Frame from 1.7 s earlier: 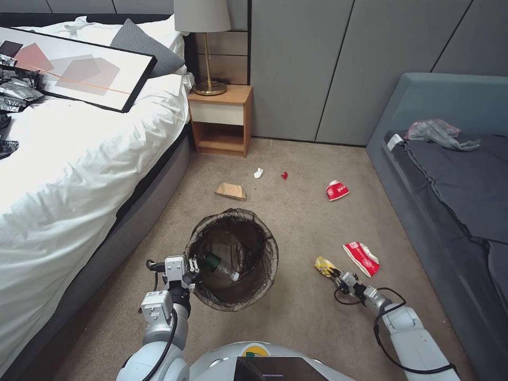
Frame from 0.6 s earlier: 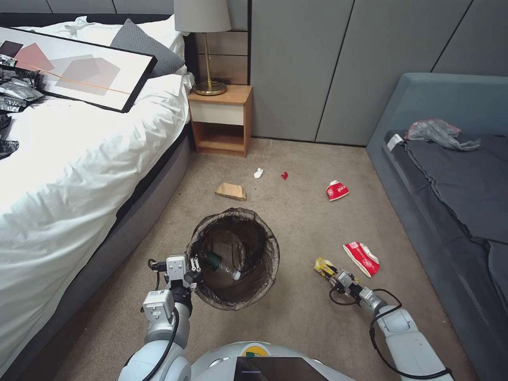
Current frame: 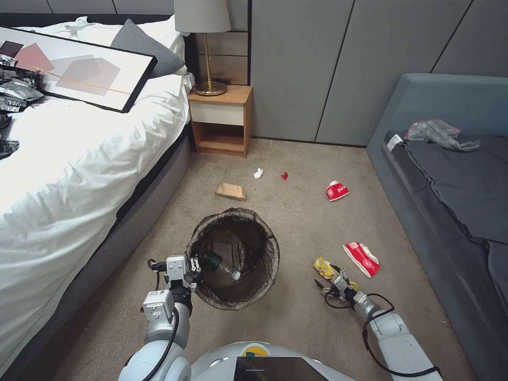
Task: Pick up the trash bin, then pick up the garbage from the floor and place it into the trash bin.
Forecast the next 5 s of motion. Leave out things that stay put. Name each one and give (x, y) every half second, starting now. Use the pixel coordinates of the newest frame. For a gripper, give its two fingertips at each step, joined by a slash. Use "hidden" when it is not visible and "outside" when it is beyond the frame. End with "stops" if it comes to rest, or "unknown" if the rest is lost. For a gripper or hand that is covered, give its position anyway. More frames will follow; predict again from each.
trash bin with black liner: (233, 259) (233, 259) (233, 259) (234, 258) (237, 260) (246, 264) (253, 267) (254, 267) (252, 265) (250, 264) (247, 263)
yellow snack wrapper: (333, 271) (334, 272) (334, 272) (333, 271) (327, 260) (291, 202) (244, 217) (226, 253) (230, 270) (230, 280) (227, 279)
clear plastic bottle with green label: (221, 265) (220, 265) (220, 265) (222, 264) (224, 266) (233, 270) (240, 272) (241, 272) (240, 271) (238, 270) (235, 269)
robot's left gripper: (195, 245)/(196, 245) (195, 245)/(196, 245) (195, 245)/(196, 245) (196, 245)/(197, 245) (197, 245)/(198, 245) (200, 247)/(201, 247) (215, 251)/(215, 251) (217, 251)/(218, 251) (214, 249)/(215, 249) stops
robot's right gripper: (331, 269)/(317, 284) (335, 273)/(323, 282) (334, 278)/(327, 283) (332, 280)/(332, 280) (330, 265)/(329, 265) (322, 223)/(322, 223) (257, 198)/(257, 198) (215, 263)/(215, 263) (229, 264)/(223, 273) (240, 249)/(221, 277) (281, 213)/(250, 236)

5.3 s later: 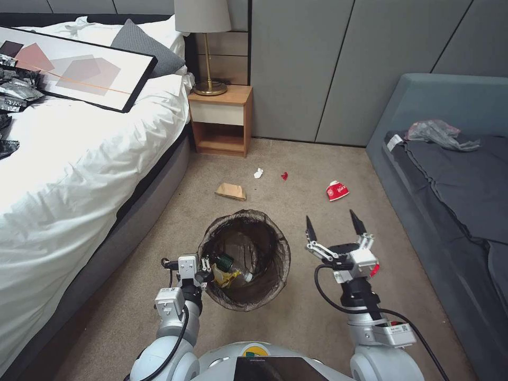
large flattened red paper cup: (362, 259) (362, 259) (362, 259) (366, 269) (370, 279) (375, 290) (375, 290) (374, 290) (373, 290) (371, 289) (369, 288)
small crushed red paper cup: (337, 190) (337, 190) (337, 190) (339, 196) (342, 202) (344, 208) stops
robot's right gripper: (349, 212)/(308, 218) (371, 226)/(328, 227) (383, 230)/(340, 228) (382, 228)/(339, 227) (392, 223)/(347, 223) (403, 211)/(360, 214) (393, 238)/(364, 243) (404, 270)/(377, 275) (396, 281)/(370, 287) (395, 286)/(374, 290) (381, 289)/(374, 290)

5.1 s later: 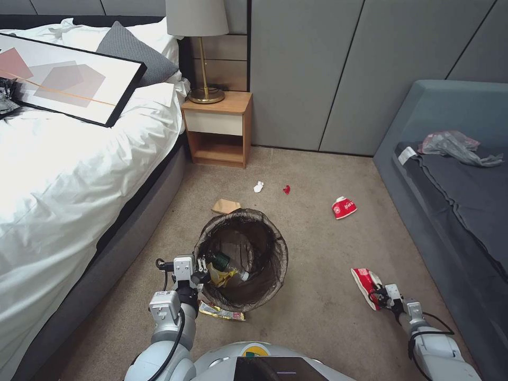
large flattened red paper cup: (368, 288) (367, 286) (352, 241) (298, 198) (245, 249) (241, 260) (254, 259) (254, 259) (251, 257) (247, 253) (245, 251)
robot's right gripper: (379, 288)/(375, 289) (374, 289)/(374, 289) (365, 250)/(365, 250) (312, 189)/(312, 189) (253, 239)/(253, 239) (247, 253)/(247, 253) (250, 248)/(240, 263) (259, 239)/(238, 272) (344, 206)/(305, 214) (397, 223)/(350, 220) (397, 224)/(351, 222)

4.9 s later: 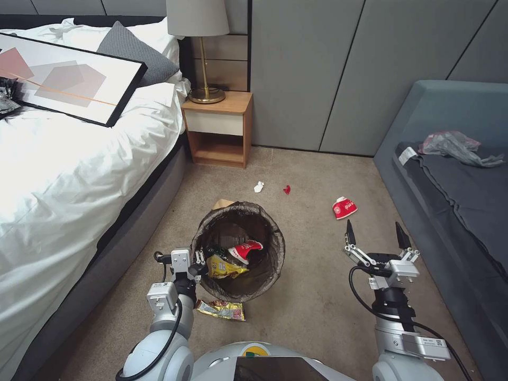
small crushed red paper cup: (344, 208) (347, 216) (357, 238) (377, 285) (382, 297) stops
robot's right gripper: (397, 225)/(351, 222) (398, 222)/(352, 220) (399, 222)/(353, 219) (399, 220)/(353, 218) (399, 220)/(353, 218) (399, 220)/(353, 218) (399, 220)/(353, 218) (399, 219)/(353, 217) (416, 212)/(368, 209) (395, 260)/(359, 254) (400, 279)/(364, 272)

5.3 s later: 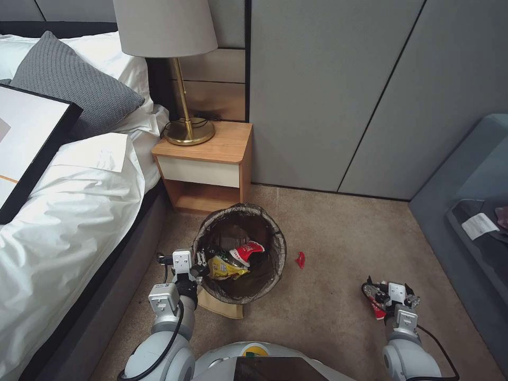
small crushed red paper cup: (383, 300) (385, 299) (387, 297) (389, 294) (389, 292) (390, 291) (391, 291) (389, 288) (386, 276) (382, 261) (348, 242)
robot's right gripper: (409, 286)/(372, 277) (407, 305)/(373, 294) (392, 304)/(374, 298) (384, 299)/(384, 299) (384, 294)/(384, 294) (387, 288)/(386, 288) (395, 291)/(376, 285) (397, 295)/(372, 287) (390, 292)/(383, 289) (386, 288)/(385, 288) (366, 219)/(366, 219)

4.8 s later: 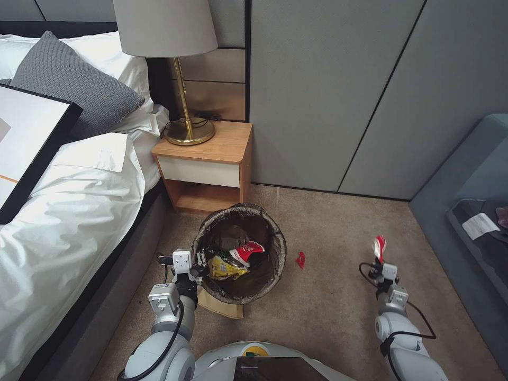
small crushed red paper cup: (379, 252) (300, 227) (249, 241) (236, 254) (237, 255) (238, 261) (239, 267) stops
robot's right gripper: (381, 257)/(381, 257) (323, 192)/(323, 192) (243, 263)/(243, 263) (237, 262)/(237, 262) (239, 255)/(235, 262) (247, 247)/(232, 272) (271, 215)/(244, 243) (369, 212)/(327, 212) (374, 223)/(331, 222) (355, 202)/(321, 201) (321, 235)/(296, 235)

